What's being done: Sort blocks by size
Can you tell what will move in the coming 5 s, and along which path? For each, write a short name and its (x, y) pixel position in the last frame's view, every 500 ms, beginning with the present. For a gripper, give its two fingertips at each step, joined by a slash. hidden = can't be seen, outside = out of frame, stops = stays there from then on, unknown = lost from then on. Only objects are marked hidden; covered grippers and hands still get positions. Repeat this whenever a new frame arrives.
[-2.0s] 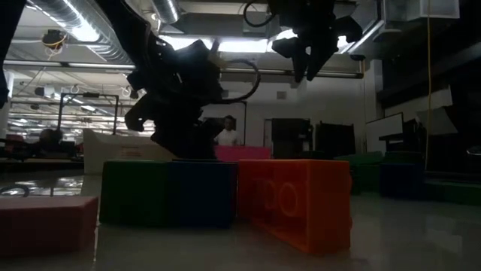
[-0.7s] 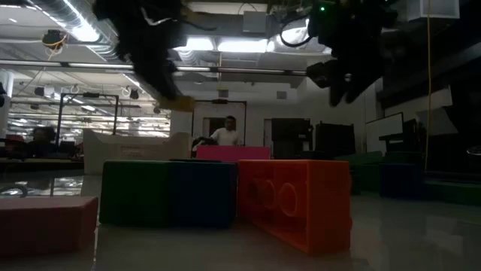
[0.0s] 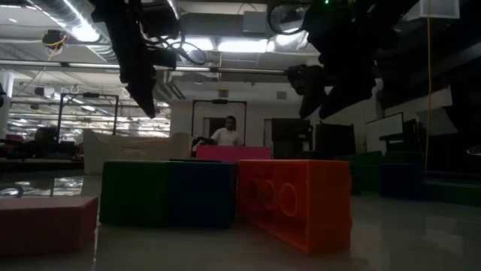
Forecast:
small blue block: hidden hidden hidden hidden (258, 120) (249, 141) hidden hidden hidden hidden hidden
robot's left gripper: (152, 117)/(152, 118) (151, 119)/(152, 120) (151, 119)/(152, 120) (152, 119)/(153, 119) (169, 110)/(171, 108) (195, 81)/(194, 71) (191, 97)/(184, 82) (177, 111)/(172, 93) (169, 157)/(146, 151) (150, 170)/(121, 170) (131, 175)/(96, 175)
robot's right gripper: (319, 109)/(300, 108) (324, 143)/(295, 137) (314, 156)/(302, 153) (253, 95)/(247, 90) (255, 110)/(251, 105) (249, 134)/(246, 129) (252, 136)/(248, 127) (252, 134)/(248, 122) (243, 131)/(238, 119) (249, 109)/(238, 99) (238, 83)/(228, 73)

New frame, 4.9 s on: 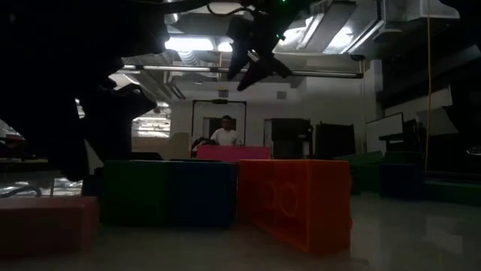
small blue block: (101, 188) (103, 186) (132, 168) (204, 124) (225, 107) hidden hidden hidden hidden hidden hidden
small blue block: hidden hidden hidden hidden hidden hidden hidden hidden hidden (319, 157) (267, 116)
small blue block: (146, 171) (156, 171) (158, 172) (148, 174) (144, 175) stops
robot's left gripper: (128, 176)/(91, 175) (135, 197)/(102, 205) (160, 151)/(144, 150) (224, 105)/(221, 106) (223, 107)/(226, 109) (221, 126)/(226, 129) (220, 130)/(225, 132) (216, 135)/(221, 138) (215, 136)/(220, 138) (220, 129)/(224, 132) (215, 103)/(217, 102)
robot's right gripper: (238, 84)/(228, 73) (249, 89)/(237, 80) (292, 63)/(279, 58) (330, 71)/(313, 74) (361, 125)/(337, 128) (353, 141)/(330, 138) (350, 152)/(334, 153) (351, 158)/(337, 159) (347, 171)/(334, 170) (327, 165)/(320, 162) (253, 108)/(251, 101)

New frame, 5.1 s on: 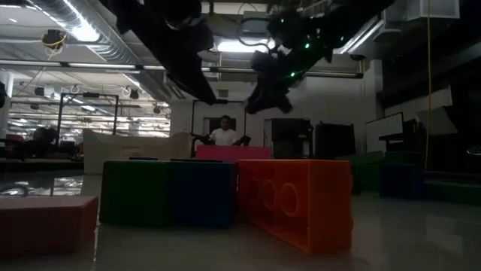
small blue block: (254, 105) (250, 126) hidden hidden hidden hidden hidden hidden hidden hidden hidden
small blue block: (144, 175) (144, 175) (144, 175) (144, 175) (139, 175) (161, 145) (194, 106) (217, 110) (222, 123) hidden hidden
robot's left gripper: (211, 103)/(212, 101) (203, 94)/(197, 86) (181, 87)/(165, 71) (175, 119)/(135, 117) (161, 173)/(111, 181) (147, 184)/(132, 186) (201, 115)/(193, 116) (219, 109)/(217, 112) (221, 123)/(222, 125) (220, 133)/(224, 137) (228, 132)/(230, 136)
robot's right gripper: (247, 106)/(246, 100) (241, 126)/(242, 117) (243, 123)/(242, 114) (239, 114)/(236, 106) (240, 118)/(233, 110) (285, 108)/(266, 106) (330, 107)/(307, 111) (362, 109)/(336, 115) (331, 140)/(313, 140) (314, 142)/(296, 139) (324, 156)/(309, 154)

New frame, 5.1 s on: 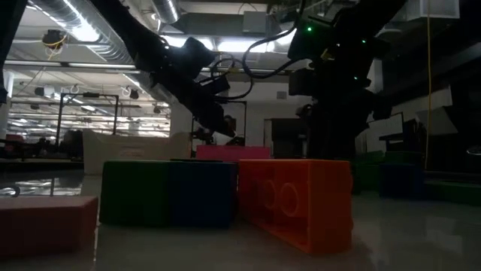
yellow block: hidden hidden hidden (214, 102) (172, 108) (166, 112) hidden hidden hidden hidden hidden
robot's left gripper: (230, 131)/(232, 135) (236, 119)/(238, 122) (220, 98)/(220, 99) (170, 87)/(165, 79) (142, 74)/(129, 58) (143, 74)/(130, 61) (197, 91)/(188, 92) (209, 151)/(200, 156) (202, 173)/(193, 176) (216, 150)/(213, 151) (174, 106)/(171, 106)
robot's right gripper: (321, 157)/(307, 154) (323, 168)/(314, 165) (291, 138)/(284, 137) (211, 93)/(211, 88) (178, 105)/(181, 100) (172, 112)/(176, 103) (226, 84)/(221, 78) (284, 63)/(274, 61) (296, 68)/(284, 66) (297, 69)/(284, 69) (332, 114)/(320, 120)

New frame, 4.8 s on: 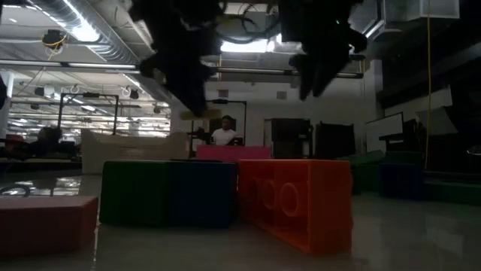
flat yellow block: (201, 114) (147, 112) hidden hidden hidden hidden hidden hidden hidden hidden hidden
robot's left gripper: (202, 113)/(198, 114) (144, 124)/(140, 124) (138, 141)/(134, 144) (138, 141)/(134, 144) (137, 141)/(135, 144) (137, 140)/(136, 142) (143, 114)/(142, 115) (144, 93)/(144, 90) (140, 89)/(140, 83) (155, 64)/(147, 47) (91, 30)/outside
robot's right gripper: (315, 92)/(302, 95) (348, 140)/(335, 144) (340, 141)/(329, 145) (335, 157)/(329, 158) (335, 171)/(333, 169) (259, 123)/(259, 123) (238, 73)/(240, 73) (198, 67)/(201, 67) (164, 93)/(168, 91) (193, 89)/(194, 86) (224, 73)/(223, 70)

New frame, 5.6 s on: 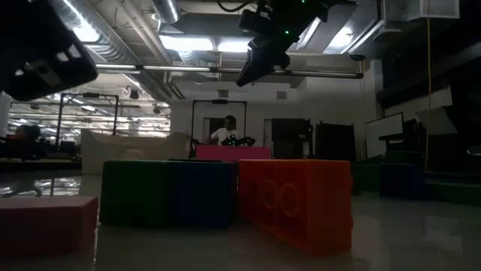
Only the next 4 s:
long pink block: (44, 226) (44, 226) (45, 230) (46, 231) (57, 216) (104, 147) (150, 77) (141, 107) hidden
green block: (138, 193) (138, 193) (138, 193) (138, 193) (140, 193) (154, 188) (167, 183) stops
robot's left gripper: outside outside outside outside (13, 231)/outside (100, 140)/(86, 136) (138, 80)/(135, 79) (129, 107)/(128, 109) (128, 120)/(126, 125)
robot's right gripper: (238, 79)/(237, 77) (239, 79)/(238, 78) (239, 80)/(238, 78) (239, 80)/(238, 78) (245, 83)/(244, 82) (271, 54)/(268, 53) (302, 65)/(298, 64) (294, 63)/(291, 64) (279, 72)/(277, 75)

